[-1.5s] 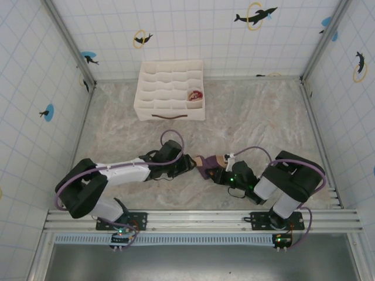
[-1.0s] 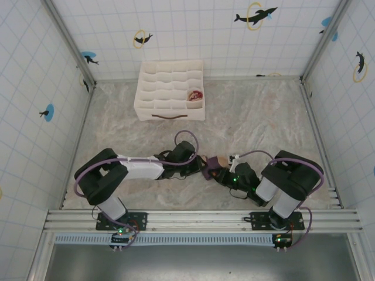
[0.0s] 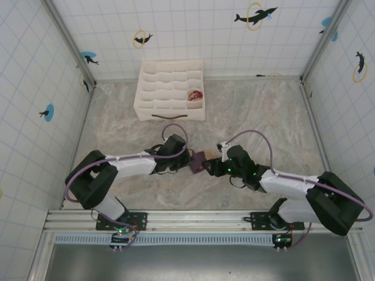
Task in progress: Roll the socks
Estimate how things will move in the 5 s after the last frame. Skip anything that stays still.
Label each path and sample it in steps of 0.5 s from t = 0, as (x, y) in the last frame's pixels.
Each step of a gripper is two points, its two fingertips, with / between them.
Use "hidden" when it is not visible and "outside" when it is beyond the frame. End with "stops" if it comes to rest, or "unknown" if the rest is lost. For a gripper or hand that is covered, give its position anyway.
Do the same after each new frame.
purple and tan sock: (200, 161) (197, 162) (195, 163) (193, 163) (197, 164) (202, 165) (206, 167) (209, 166) (212, 165) (214, 163) (216, 162)
robot's left gripper: (190, 160)/(191, 159) (183, 164)/(184, 164) (183, 165)/(183, 164) (178, 168)/(185, 163) (178, 168)/(187, 163) (179, 167)/(188, 163) (180, 165)/(191, 159) (196, 170)/(205, 167) (202, 168)/(211, 165) (209, 165)/(214, 163) (211, 164)/(219, 161)
robot's right gripper: (203, 163)/(213, 161) (190, 178)/(199, 167) (185, 175)/(193, 165) (190, 169)/(191, 168) (196, 170)/(197, 169) (202, 171)/(203, 171) (209, 171)/(210, 172) (212, 169)/(213, 170) (217, 170)/(218, 170) (219, 167)/(220, 168) (220, 167)/(221, 167)

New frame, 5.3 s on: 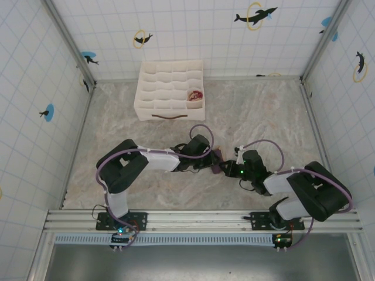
purple and tan sock: (217, 161) (220, 160) (218, 160) (216, 159) (203, 154) (193, 133) (187, 105) (183, 97) (180, 80) (181, 80) (181, 85)
robot's left gripper: (212, 163)/(219, 161) (216, 161)/(219, 160) (216, 160)/(218, 160) (214, 160)/(217, 159) (200, 154)/(203, 154) (191, 133)/(195, 134) (185, 103)/(189, 104) (180, 95)/(183, 96) (179, 80)/(181, 80) (180, 80)/(182, 81) (180, 85)/(182, 86)
robot's right gripper: (220, 166)/(222, 166) (225, 166)/(232, 167) (223, 165)/(230, 166) (222, 166)/(223, 166) (220, 165)/(228, 166) (222, 165)/(230, 166) (223, 165)/(231, 166) (223, 162)/(232, 164) (224, 154)/(233, 157) (224, 157)/(233, 160) (224, 157)/(233, 160)

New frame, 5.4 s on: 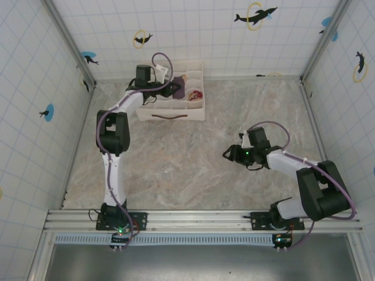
purple and tan sock: (179, 87) (179, 87) (181, 93) (182, 99) (186, 105) (194, 116) (201, 124) (205, 129) (206, 132) (209, 126) (207, 122)
white divided organizer box: (171, 91) (171, 91) (171, 93) (172, 96) (174, 102) (182, 113) (189, 122) (193, 126) (193, 126) (199, 117) (198, 114)
red and tan rolled sock: (196, 95) (196, 95) (196, 97) (197, 100) (200, 106) (209, 117) (217, 125) (221, 129) (221, 129) (226, 125) (224, 122)
robot's left gripper: (178, 87)/(180, 87) (178, 87)/(180, 87) (179, 96)/(181, 97) (181, 101)/(183, 102) (185, 105)/(187, 107) (194, 117)/(196, 119) (199, 128)/(201, 130) (200, 127)/(205, 132) (196, 126)/(206, 136) (194, 111)/(207, 121) (167, 102)/(185, 108)
robot's right gripper: (223, 155)/(232, 158) (216, 137)/(224, 141) (205, 109)/(211, 117) (203, 104)/(209, 111) (207, 117)/(210, 120) (220, 129)/(220, 129) (232, 139)/(232, 139) (234, 142)/(234, 142) (234, 142)/(234, 142) (235, 140)/(236, 140) (220, 125)/(238, 131)

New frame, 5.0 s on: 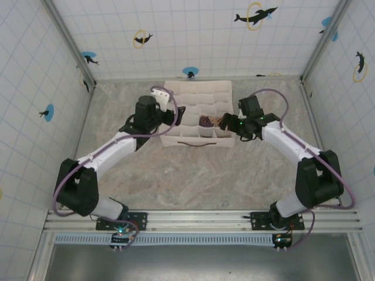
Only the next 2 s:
robot's left gripper: (166, 102)/(184, 108) (126, 132)/(146, 133) (118, 149)/(137, 148) (113, 147)/(132, 144) (111, 148)/(130, 144)
robot's right gripper: (220, 124)/(238, 131) (247, 129)/(269, 131) (260, 148)/(282, 149) (263, 135)/(285, 138) (260, 140)/(280, 142)

